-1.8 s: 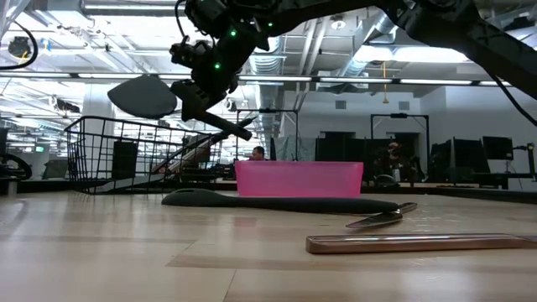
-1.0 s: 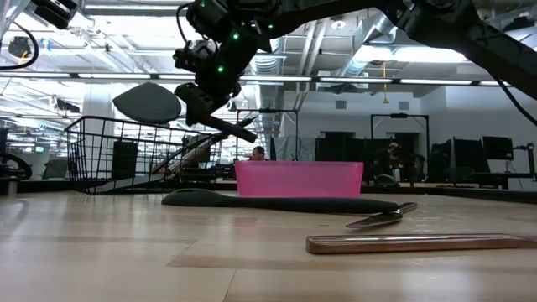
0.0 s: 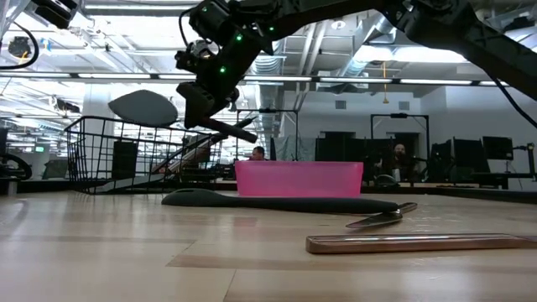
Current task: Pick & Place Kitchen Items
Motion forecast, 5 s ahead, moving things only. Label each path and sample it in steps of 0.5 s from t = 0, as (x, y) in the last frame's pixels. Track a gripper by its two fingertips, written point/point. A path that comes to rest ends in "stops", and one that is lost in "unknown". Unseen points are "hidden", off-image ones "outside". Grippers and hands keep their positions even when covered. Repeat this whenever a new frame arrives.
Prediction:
gray serving spoon with black handle: (173, 116) (173, 133) (174, 146) stops
black silicone spatula: (277, 203) (277, 203) (277, 203) (277, 203) (277, 203) (275, 203) (274, 202) (268, 202) (266, 201) (257, 191) (250, 150)
copper table knife: (385, 216) (385, 216) (385, 216) (385, 216) (385, 216) (384, 216) (384, 216) (376, 213) (369, 212) stops
robot's right gripper: (189, 126)/(193, 124) (179, 116)/(190, 113) (200, 34)/(214, 38) outside/(323, 10) (264, 73)/(272, 90) (291, 172)/(296, 176) (301, 227)/(307, 219) (295, 225)/(297, 223) (285, 210)/(287, 209) (281, 201)/(283, 201) (254, 172)/(257, 173)

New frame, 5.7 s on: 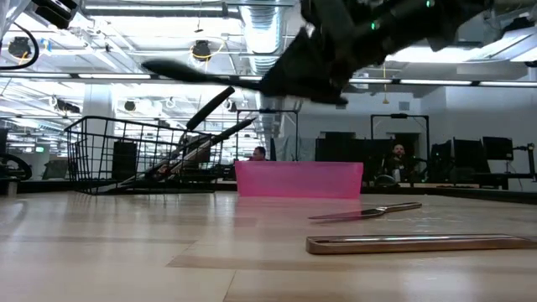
black silicone spatula: (243, 84) (250, 33) (273, 5) hidden hidden hidden hidden hidden hidden hidden hidden
robot's right gripper: (260, 88)/(262, 91) (266, 37)/(268, 43) outside/(272, 5) outside outside outside outside outside outside outside outside

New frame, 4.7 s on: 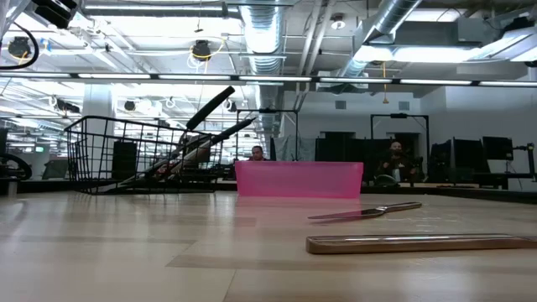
robot's right gripper: outside outside outside outside outside outside outside outside outside outside (151, 1)/(153, 5)

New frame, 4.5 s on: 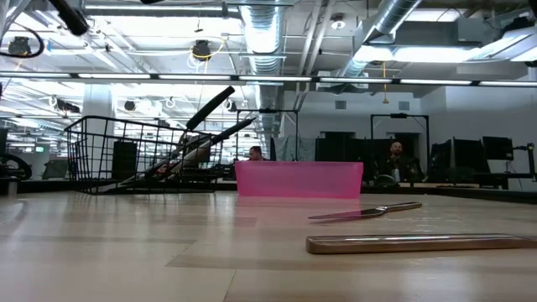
black slotted turner: hidden hidden hidden hidden (106, 7) (106, 11) (106, 16) (100, 22) (105, 18) (111, 17) (102, 6)
robot's left gripper: outside outside outside outside outside (158, 1)/outside outside outside outside outside outside
robot's right gripper: outside (151, 1)/(153, 5) (152, 1)/(154, 6) outside outside outside outside outside outside outside outside

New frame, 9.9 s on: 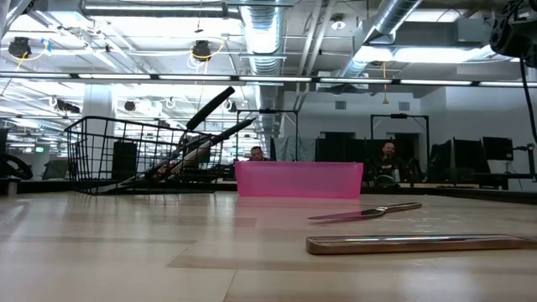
copper table knife: (368, 212) (368, 212) (368, 212) (368, 212) (368, 212) (367, 212) (344, 208) (333, 206) stops
robot's right gripper: outside outside outside outside (384, 121)/(368, 122) (396, 217)/(371, 207) (375, 220)/(373, 219) (346, 203)/(346, 203) (386, 195)/(376, 193) (420, 225)/(398, 218) (400, 221)/(398, 220)

